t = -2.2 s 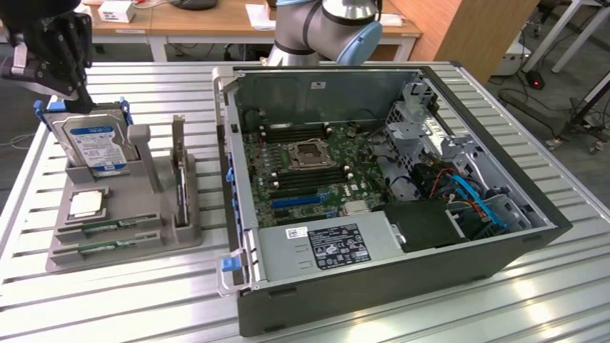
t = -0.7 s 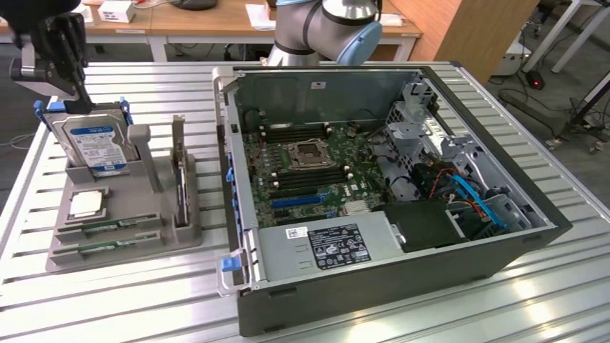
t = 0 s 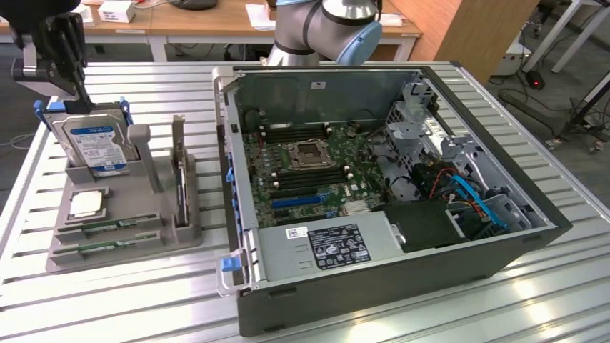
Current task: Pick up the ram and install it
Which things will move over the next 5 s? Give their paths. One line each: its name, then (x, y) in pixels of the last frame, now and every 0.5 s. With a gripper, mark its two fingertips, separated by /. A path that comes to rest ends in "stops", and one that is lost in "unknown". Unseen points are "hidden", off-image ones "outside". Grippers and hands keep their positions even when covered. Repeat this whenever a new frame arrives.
gripper: (81, 112)/(81, 112) (81, 112)/(81, 112) (81, 112)/(81, 112) (84, 103)/(78, 120) (83, 103)/(79, 120) (83, 104)/(79, 121) (85, 109)/(82, 126) (88, 114)/(84, 131) (90, 118)/(86, 135) (92, 122)/(88, 139) (93, 124)/(89, 141)

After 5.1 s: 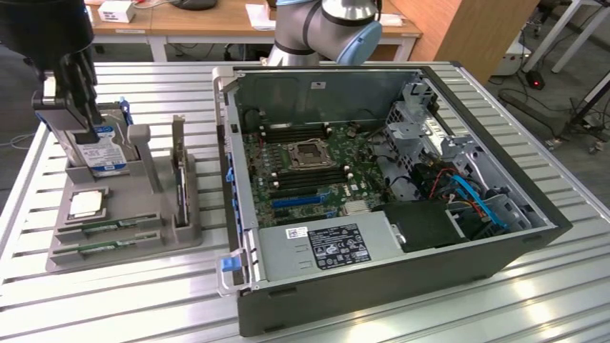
gripper: (93, 125)/(90, 142) (94, 127)/(91, 144) (94, 130)/(91, 146) (95, 132)/(92, 149) (96, 136)/(93, 152) (97, 139)/(94, 156) (97, 142)/(95, 159) (98, 145)/(96, 162) stops

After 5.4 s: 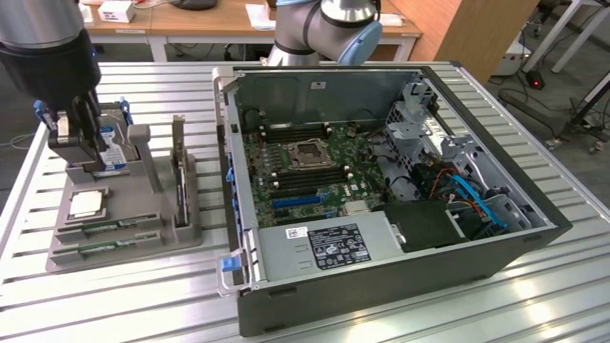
gripper: (98, 152)/(96, 169) (97, 157)/(95, 174) (96, 162)/(94, 180) (95, 166)/(93, 184) (94, 170)/(92, 189) (94, 171)/(92, 190) (95, 173)/(93, 192) (97, 176)/(95, 195) (98, 179)/(96, 198) (99, 182)/(98, 200) (101, 184)/(99, 203)

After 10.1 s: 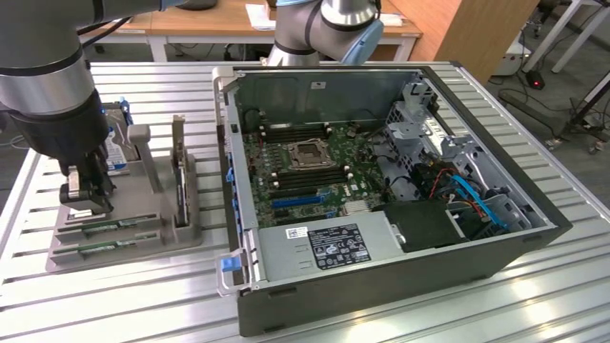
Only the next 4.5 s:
gripper: (105, 192)/(104, 211) (105, 193)/(104, 211) (105, 193)/(104, 211) (103, 197)/(102, 216) (102, 200)/(100, 218) (102, 200)/(101, 218) (103, 202)/(102, 221) (104, 204)/(103, 223) stops

